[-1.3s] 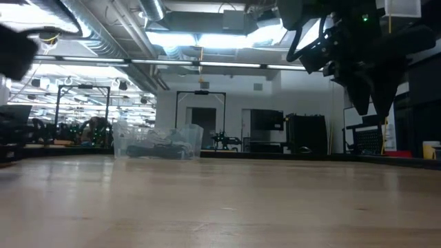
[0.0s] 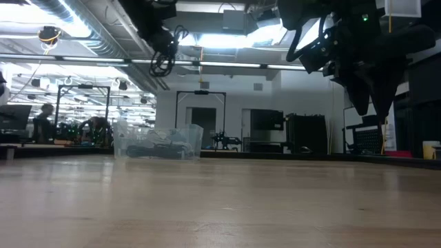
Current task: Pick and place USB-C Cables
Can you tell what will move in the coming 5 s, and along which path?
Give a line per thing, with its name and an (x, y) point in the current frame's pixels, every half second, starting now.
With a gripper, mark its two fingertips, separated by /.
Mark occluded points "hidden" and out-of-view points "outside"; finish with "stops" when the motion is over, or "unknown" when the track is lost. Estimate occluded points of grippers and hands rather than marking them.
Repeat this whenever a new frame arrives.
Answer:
coiled black USB-C cable: (167, 52) (139, 75) (153, 107) (154, 125) (151, 133) stops
robot's left gripper: (166, 53)/(166, 53) (127, 74)/(127, 74) (152, 109)/(152, 109) (166, 119)/(165, 119) (170, 114)/(166, 117) (134, 98)/(132, 101) (135, 96)/(132, 97) (154, 40)/(152, 35) outside (104, 3)/outside (106, 24)/(100, 17)
robot's right gripper: (383, 115)/(365, 114) (385, 115)/(366, 114) (390, 114)/(371, 114) (393, 113)/(373, 114) (393, 113)/(374, 114) (393, 113)/(374, 114) (303, 91)/(294, 101) outside/(273, 8) outside outside/(352, 8) outside/(365, 21)

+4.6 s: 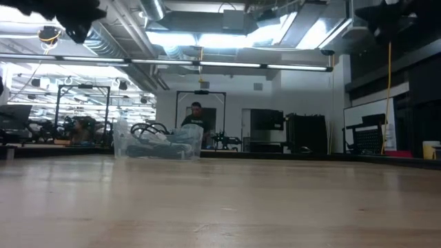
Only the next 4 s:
robot's left gripper: (105, 12)/(100, 4) (107, 27)/(101, 20) (110, 39)/(103, 32) (109, 35)/(103, 29) (109, 43)/(103, 36) (107, 58)/(100, 52) (106, 70)/(100, 63) stops
robot's right gripper: outside/(355, 13) outside/(365, 25) (387, 37)/(358, 54) (384, 51)/(357, 62) (367, 48)/(348, 58) stops

